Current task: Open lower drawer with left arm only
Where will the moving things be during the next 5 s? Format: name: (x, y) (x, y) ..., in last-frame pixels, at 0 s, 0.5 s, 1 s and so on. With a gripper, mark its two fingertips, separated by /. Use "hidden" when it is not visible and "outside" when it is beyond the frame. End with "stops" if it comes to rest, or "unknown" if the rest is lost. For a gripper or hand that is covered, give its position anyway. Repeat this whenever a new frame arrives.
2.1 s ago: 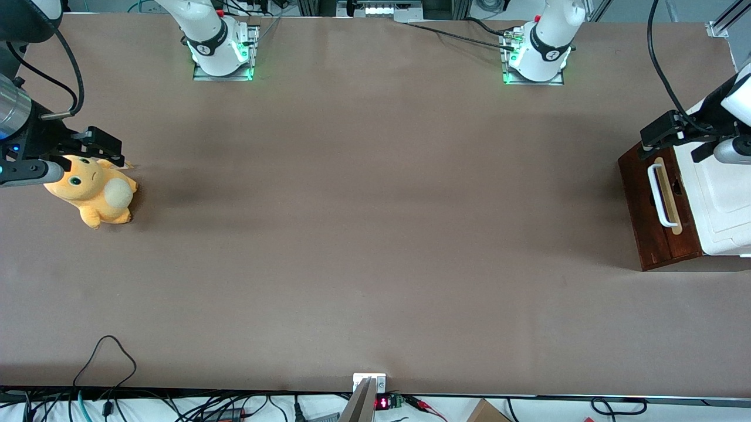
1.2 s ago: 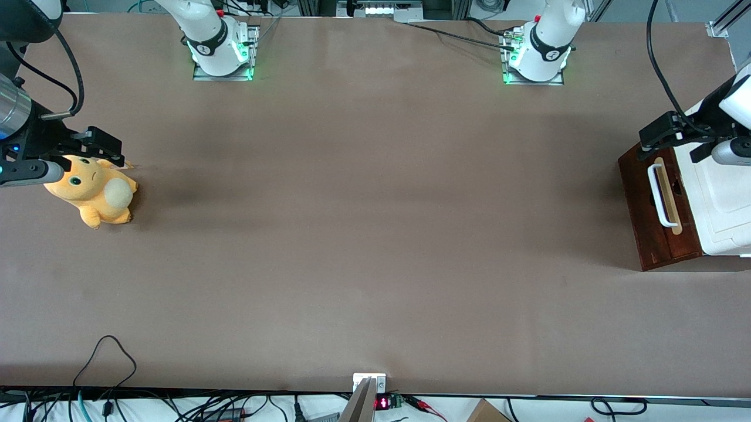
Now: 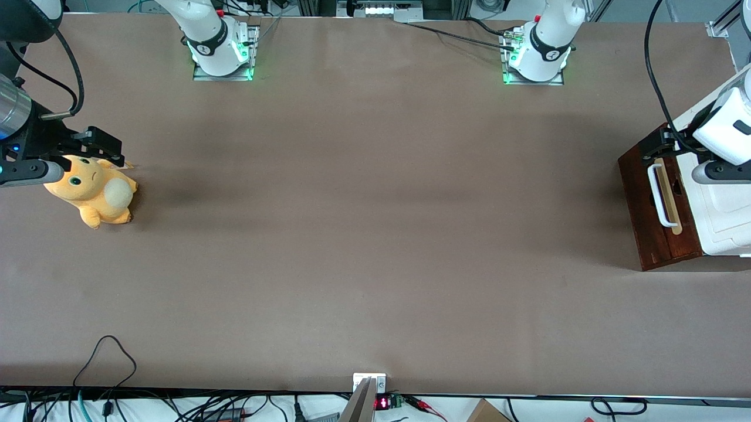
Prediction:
gripper: (643, 161)/(696, 160) (646, 163)/(699, 161) (636, 175)/(689, 175) (642, 183)/(690, 184) (630, 188)/(666, 182) (624, 192)/(653, 187) (628, 194)/(653, 192) (632, 196)/(658, 193) (637, 195)/(664, 193) (643, 193)/(670, 191) (646, 193)/(673, 190)

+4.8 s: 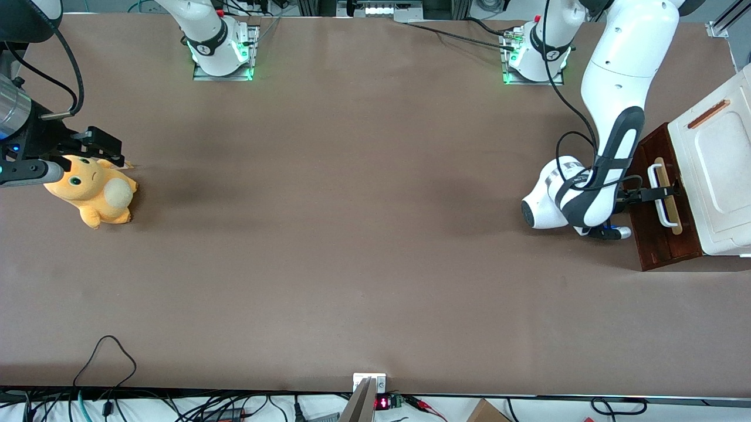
gripper: (645, 192)/(672, 190) (649, 192)/(674, 190) (652, 192)/(674, 190) (655, 191)/(671, 189) stops

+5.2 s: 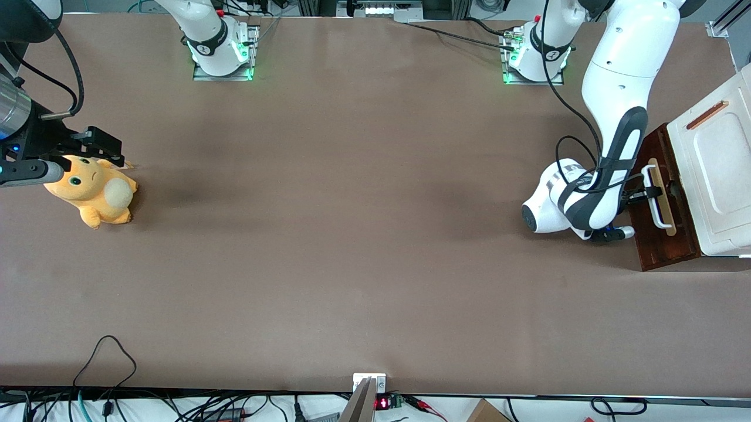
wooden drawer with white handle: (697, 195) (692, 195) (684, 195) (676, 195) (669, 195) (662, 195) (657, 195) (654, 195) stops
gripper: (656, 192)/(662, 190) (651, 192)/(657, 191) (640, 193)/(647, 191) (632, 193)/(638, 191) (623, 193)/(628, 191) (616, 193)/(621, 191) (612, 192)/(617, 191) (608, 191)/(613, 190) (602, 192)/(613, 189) (591, 194)/(617, 187) (583, 197)/(614, 191)

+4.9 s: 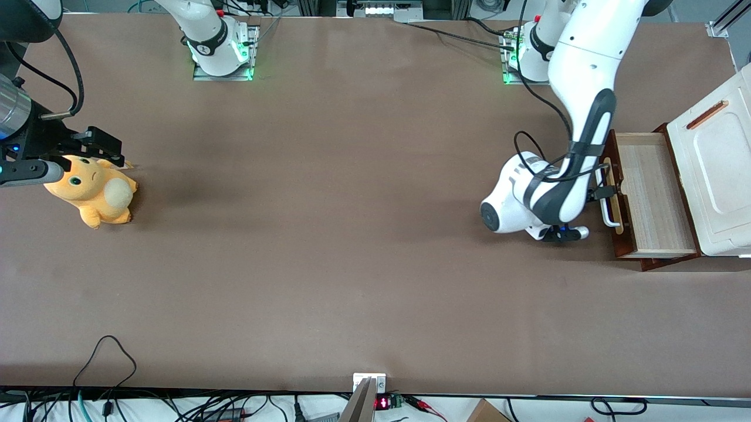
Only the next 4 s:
gripper: (584, 195)/(614, 190) (590, 191)/(629, 189) (616, 177)/(663, 171) (650, 160)/(697, 151) (641, 156)/(689, 159) (619, 166)/(665, 172) (622, 156)/(670, 160) (612, 153)/(657, 157) (617, 144)/(663, 149)

